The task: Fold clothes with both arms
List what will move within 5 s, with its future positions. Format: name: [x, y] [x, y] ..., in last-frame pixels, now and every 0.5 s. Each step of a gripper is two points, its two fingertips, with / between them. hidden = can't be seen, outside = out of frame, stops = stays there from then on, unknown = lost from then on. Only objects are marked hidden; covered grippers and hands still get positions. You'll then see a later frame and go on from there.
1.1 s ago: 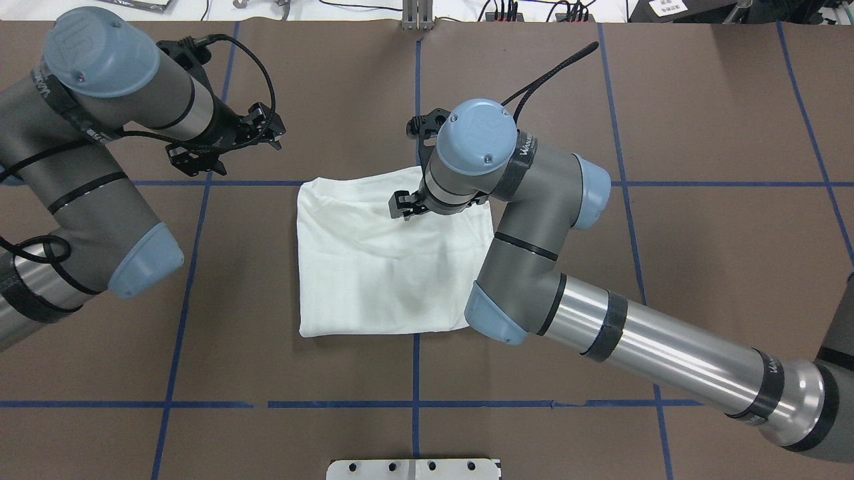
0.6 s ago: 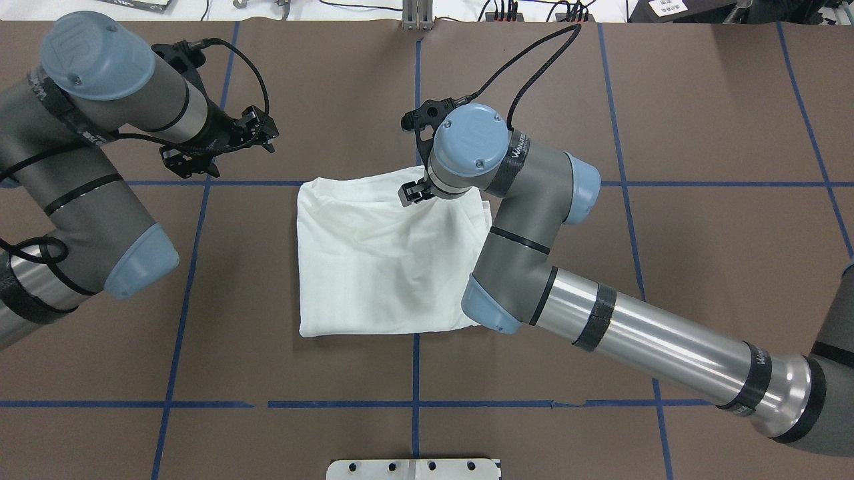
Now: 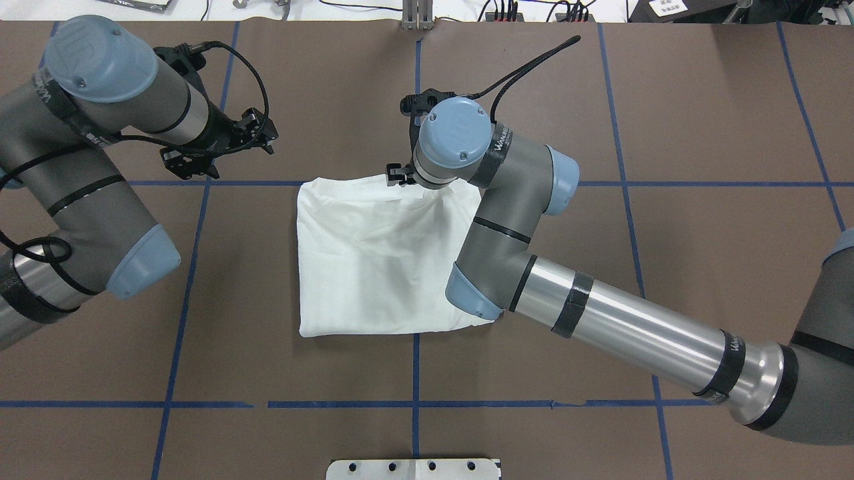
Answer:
white folded garment: [395, 255] [395, 255] [395, 255] [399, 251] [403, 246] [408, 241] stops
robot's left gripper: [219, 172]/[269, 150] [222, 173]/[272, 150] [224, 172]/[274, 149] [225, 173]/[274, 150] [226, 173]/[275, 150] [226, 172]/[275, 149] [224, 173]/[273, 150] [189, 148]/[242, 134] [55, 100]/[114, 100] outside outside
robot's right gripper: [404, 181]/[446, 177] [414, 185]/[453, 184] [422, 188]/[454, 188] [434, 186]/[440, 186] [447, 178]/[448, 178] [465, 168]/[466, 168] [469, 137]/[501, 138] [531, 74]/[581, 70] [685, 39]/[734, 28] [837, 49]/outside outside

